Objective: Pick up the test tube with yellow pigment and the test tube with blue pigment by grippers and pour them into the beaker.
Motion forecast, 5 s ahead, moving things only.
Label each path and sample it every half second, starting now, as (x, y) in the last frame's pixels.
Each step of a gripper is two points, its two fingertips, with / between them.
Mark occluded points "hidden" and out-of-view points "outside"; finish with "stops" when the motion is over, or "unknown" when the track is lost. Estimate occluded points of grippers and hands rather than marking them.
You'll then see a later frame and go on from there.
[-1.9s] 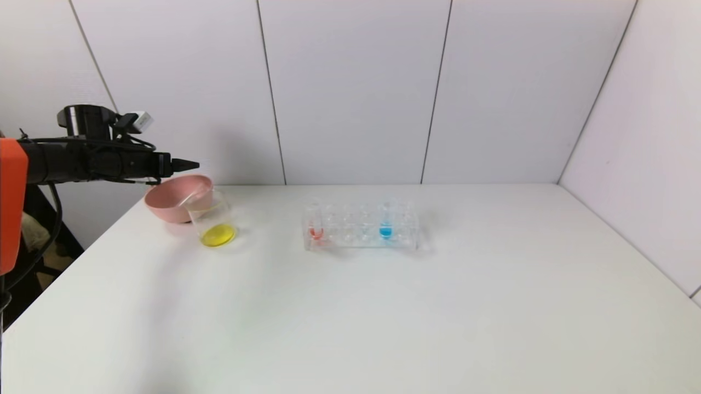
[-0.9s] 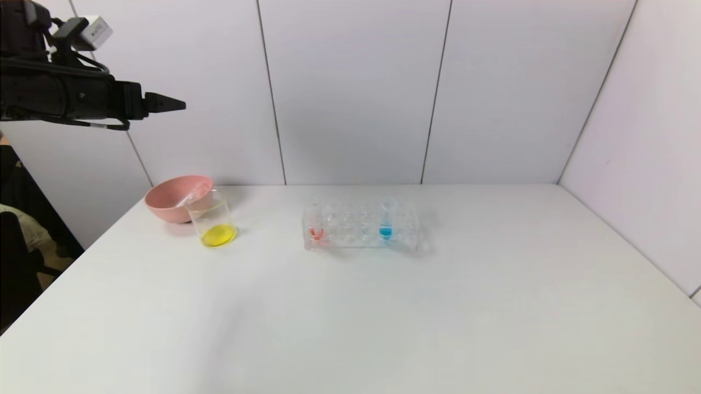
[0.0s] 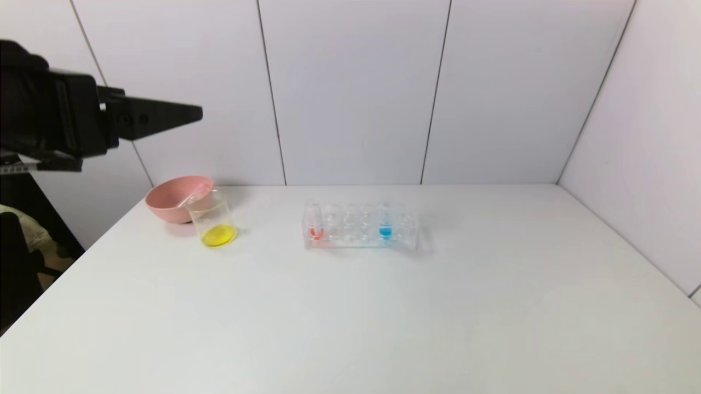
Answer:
robot's left gripper: (128, 82)/(193, 92) (159, 174)/(224, 205) (224, 185)/(290, 196) (303, 200)/(368, 207) (347, 208)/(405, 216) (359, 211)/(408, 215) (363, 212)/(408, 213) (363, 211)/(407, 212) (375, 212)/(393, 213) (378, 211)/(388, 211) (378, 209)/(388, 210)

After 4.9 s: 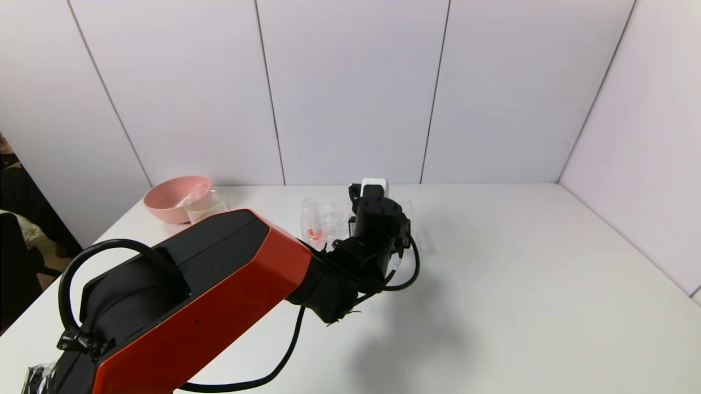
test tube with blue pigment: hidden hidden hidden hidden hidden hidden (274, 126) (223, 127) (173, 128) (152, 129) (147, 135)
robot's left gripper: (378, 210)/(388, 210) (378, 207)/(389, 207) (378, 197)/(389, 197) (383, 189)/(395, 189) (386, 172)/(399, 173) (360, 145)/(374, 146) (279, 118)/(292, 118) (219, 117)/(231, 115) (171, 123)/(183, 121) (144, 125)/(157, 123) (142, 128)/(154, 125)

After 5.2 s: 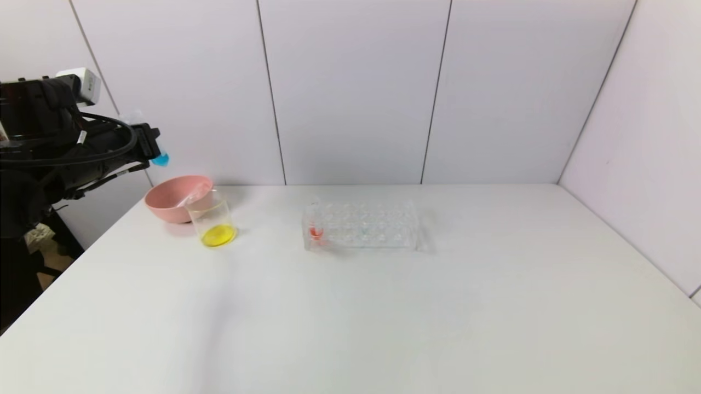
test tube with blue pigment: (147, 138) (141, 144) (134, 152) (127, 161) (130, 164) (133, 168) (136, 172) (138, 178) (140, 185) stops
robot's left gripper: (141, 133)/(154, 131) (140, 138)/(152, 136) (127, 141)/(140, 141) (126, 156)/(138, 157) (133, 155)/(143, 159) (143, 159)/(150, 165) (141, 165)/(145, 174) (147, 173)/(147, 183) (149, 180)/(149, 190) stops

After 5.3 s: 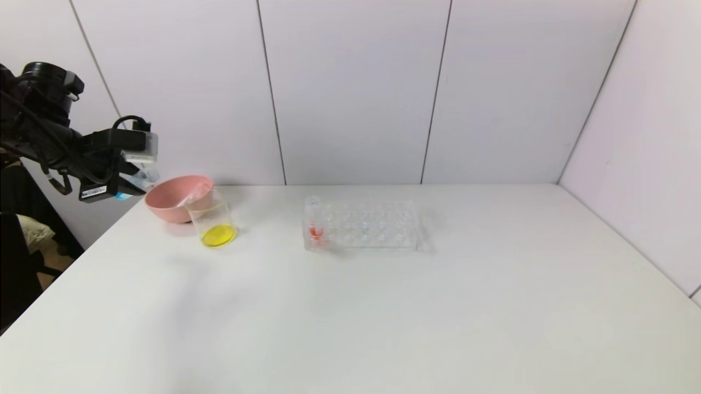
test tube with blue pigment: (136, 184) (142, 186) (150, 189) (153, 190) (155, 190) (158, 190) stops
robot's left gripper: (144, 179)/(144, 189) (145, 180)/(144, 190) (157, 184)/(156, 195) (161, 185)/(161, 196) stops

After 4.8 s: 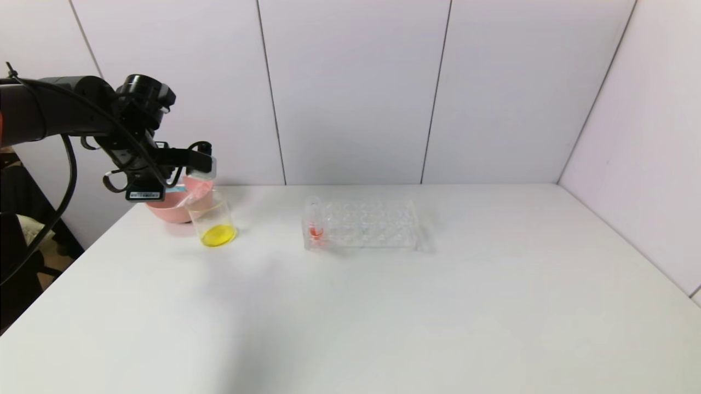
test tube with blue pigment: (161, 186) (160, 185) (160, 185) (160, 185) (159, 184) (158, 183) (157, 181) (155, 176) (150, 160) (155, 140) (160, 138)
robot's left gripper: (163, 182)/(162, 192) (163, 182)/(162, 193) (163, 182)/(162, 193) (164, 182)/(163, 193) (163, 182)/(162, 192) (164, 181)/(162, 191) (163, 179)/(161, 190) (163, 178)/(161, 188) (151, 161)/(155, 172) (158, 135)/(170, 138) (154, 120)/(165, 118)

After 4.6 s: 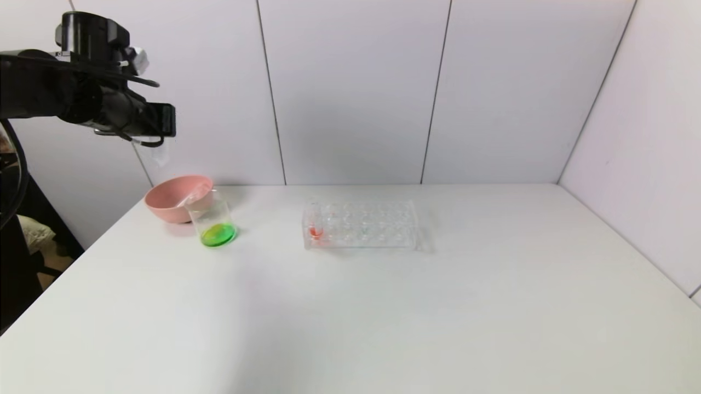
test tube with blue pigment: (157, 136) (162, 140) (179, 174) (186, 183) (194, 191) stops
robot's left gripper: (154, 130)/(167, 130) (158, 131)/(168, 129) (172, 162)/(182, 160) (158, 165)/(190, 159) (114, 111)/(164, 105) outside outside outside outside stops

